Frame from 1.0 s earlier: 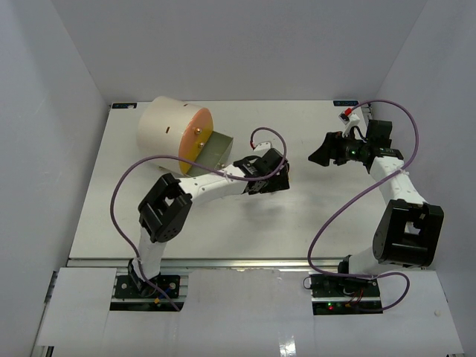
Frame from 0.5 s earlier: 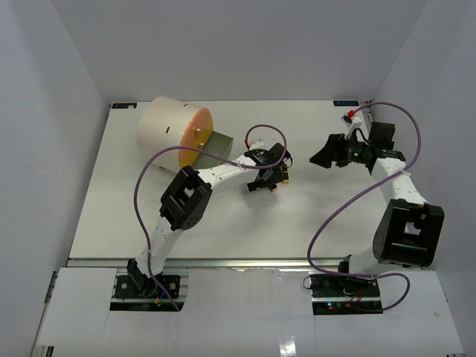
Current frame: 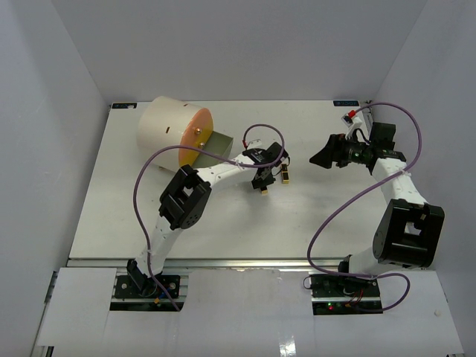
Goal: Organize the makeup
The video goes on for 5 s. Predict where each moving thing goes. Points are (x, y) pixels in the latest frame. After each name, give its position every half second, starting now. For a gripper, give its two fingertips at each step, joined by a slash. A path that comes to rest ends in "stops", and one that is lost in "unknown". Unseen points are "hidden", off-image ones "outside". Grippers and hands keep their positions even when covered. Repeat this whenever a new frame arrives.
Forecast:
black and gold lipstick: (263, 185) (257, 187) hidden hidden hidden (210, 161) (210, 161) (210, 161) (209, 162) (207, 165) (207, 165)
black and gold lipstick: (285, 174) (285, 174) (285, 174) (285, 174) (285, 174) (284, 174) (243, 146) (210, 144) (209, 155) stops
robot's left gripper: (259, 185)/(264, 183) (252, 181)/(258, 183) (212, 146)/(219, 149) (201, 143)/(222, 155) (199, 144)/(224, 154) (177, 172)/(202, 179) (169, 179)/(192, 183) (161, 180)/(185, 181) (162, 177)/(187, 177) (167, 138)/(194, 138) (137, 120)/(159, 115)
robot's right gripper: (310, 159)/(322, 157) (309, 163)/(320, 160) (299, 166)/(311, 162) (287, 175)/(300, 170) (275, 177)/(290, 172) (281, 174)/(285, 172) (239, 145)/(242, 143) (209, 143)/(212, 143) (206, 144)/(216, 144) (225, 143)/(226, 142) (243, 160)/(243, 160)

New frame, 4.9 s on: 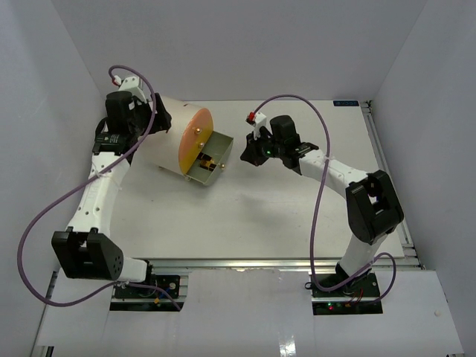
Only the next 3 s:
grey-green organizer drawer with gold knob: (210, 158) (208, 157) (199, 154) (194, 152) stops
robot's left gripper: (147, 120)/(169, 116) (134, 113)/(156, 109) (147, 110)/(167, 110) (149, 109)/(167, 109) (130, 103)/(151, 96) (146, 120)/(166, 120) (176, 178)/(191, 190)
robot's right gripper: (240, 158)/(240, 157) (241, 171)/(242, 171) (214, 161)/(214, 161) (203, 157)/(204, 157) (227, 161)/(227, 161) (270, 162)/(279, 150) (298, 185)/(315, 167)

